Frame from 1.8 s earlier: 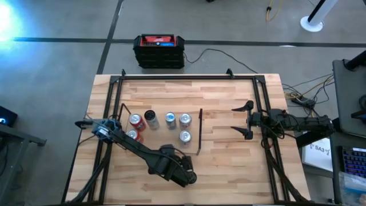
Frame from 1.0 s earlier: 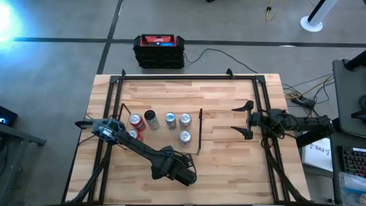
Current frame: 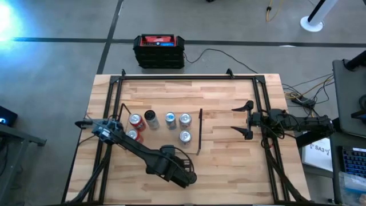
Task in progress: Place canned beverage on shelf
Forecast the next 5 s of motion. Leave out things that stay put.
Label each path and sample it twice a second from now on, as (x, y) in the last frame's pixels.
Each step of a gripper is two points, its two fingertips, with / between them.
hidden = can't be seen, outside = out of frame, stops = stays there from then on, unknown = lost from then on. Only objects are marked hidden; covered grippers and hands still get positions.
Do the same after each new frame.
robot's left gripper: (170, 167)/(179, 166) (171, 156)/(181, 157) (163, 149)/(173, 150) (165, 142)/(173, 143) (165, 138)/(174, 139) (166, 135)/(174, 137) (164, 135)/(176, 138) (161, 144)/(177, 146) (165, 172)/(182, 175) (170, 175)/(187, 177) (179, 176)/(194, 183)

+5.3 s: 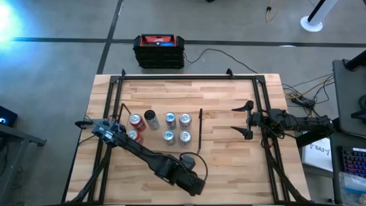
robot's left gripper: (184, 178)/(199, 186) (186, 176)/(200, 184) (186, 170)/(200, 178) (186, 173)/(195, 178) (185, 174)/(194, 178) (176, 168)/(186, 172) (170, 167)/(180, 170) (161, 164)/(171, 167) (150, 150)/(159, 152) (149, 140)/(159, 142) (148, 136)/(158, 139)

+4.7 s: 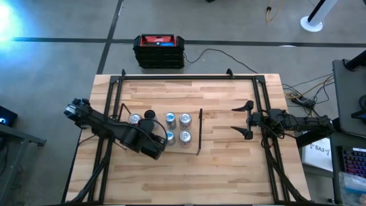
robot's left gripper: (148, 138)/(158, 140) (148, 136)/(158, 138) (148, 135)/(158, 136) (148, 134)/(158, 135) (147, 133)/(157, 134) (147, 133)/(158, 134) (143, 132)/(159, 133) (155, 119)/(167, 127) (178, 103)/(184, 124) (155, 103)/(159, 118) (141, 100)/(144, 112)

